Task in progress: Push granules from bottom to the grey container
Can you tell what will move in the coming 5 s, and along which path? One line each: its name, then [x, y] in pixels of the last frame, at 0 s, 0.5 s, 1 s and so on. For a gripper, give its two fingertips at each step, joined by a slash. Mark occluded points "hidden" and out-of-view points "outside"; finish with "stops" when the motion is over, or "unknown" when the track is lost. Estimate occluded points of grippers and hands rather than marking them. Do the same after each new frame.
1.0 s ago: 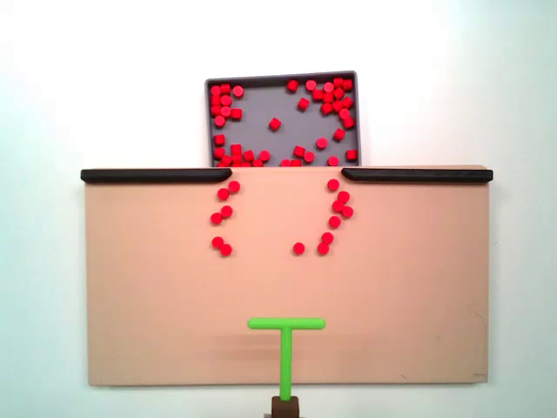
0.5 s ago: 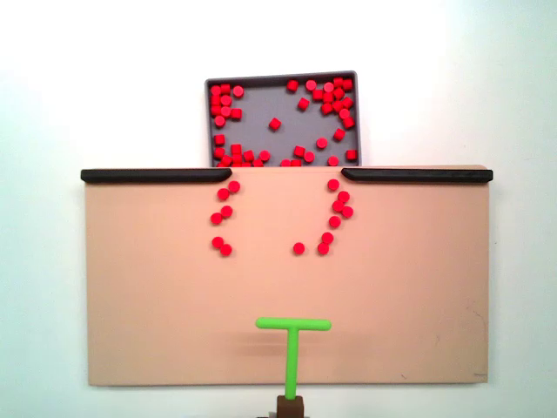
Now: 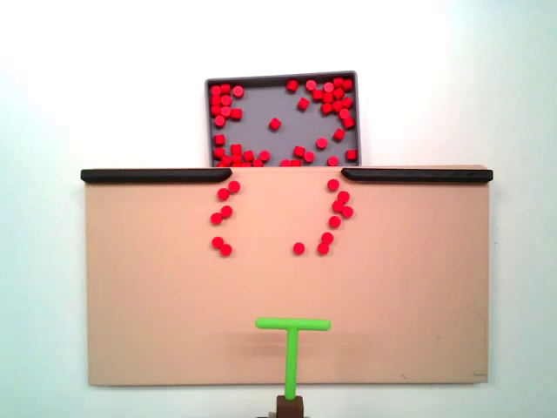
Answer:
green T-shaped pusher with brown handle: [292, 370] [292, 370] [289, 370] [288, 370] [287, 368] [290, 365] [297, 362] [298, 352] [295, 342] [294, 329] [296, 304]
red cylindrical granule: [298, 248] [298, 248] [298, 248] [298, 248] [298, 248] [298, 248] [298, 248] [298, 248] [298, 248] [298, 246] [298, 233]
red cylindrical granule: [323, 249] [323, 249] [323, 249] [323, 249] [323, 249] [323, 249] [323, 249] [323, 249] [323, 249] [323, 247] [322, 234]
black robot gripper: outside outside outside outside outside [269, 407]/[312, 408] [278, 400]/[319, 401] [278, 384]/[319, 385] [277, 373]/[317, 373] [276, 359]/[315, 359] [278, 333]/[317, 334]

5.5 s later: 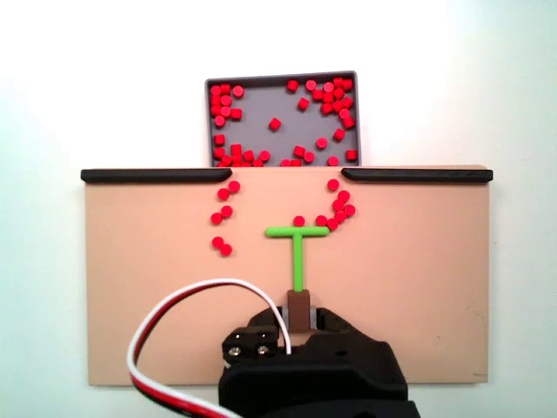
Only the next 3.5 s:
green T-shaped pusher with brown handle: [298, 279] [299, 230] [300, 181] [288, 199] [285, 243] [280, 330] [285, 359] [286, 359]
red cylindrical granule: [298, 221] hidden hidden [297, 162] stops
red cylindrical granule: [321, 221] [322, 186] [324, 151] stops
red cylindrical granule: [332, 185] [334, 163] [336, 141] stops
black robot gripper: [280, 307]/[319, 308] [281, 259]/[319, 260] [281, 211]/[319, 212] [268, 226]/[307, 227] [263, 280]/[307, 281] [258, 370]/[304, 371] [264, 402]/[310, 404] [265, 402]/[311, 403]

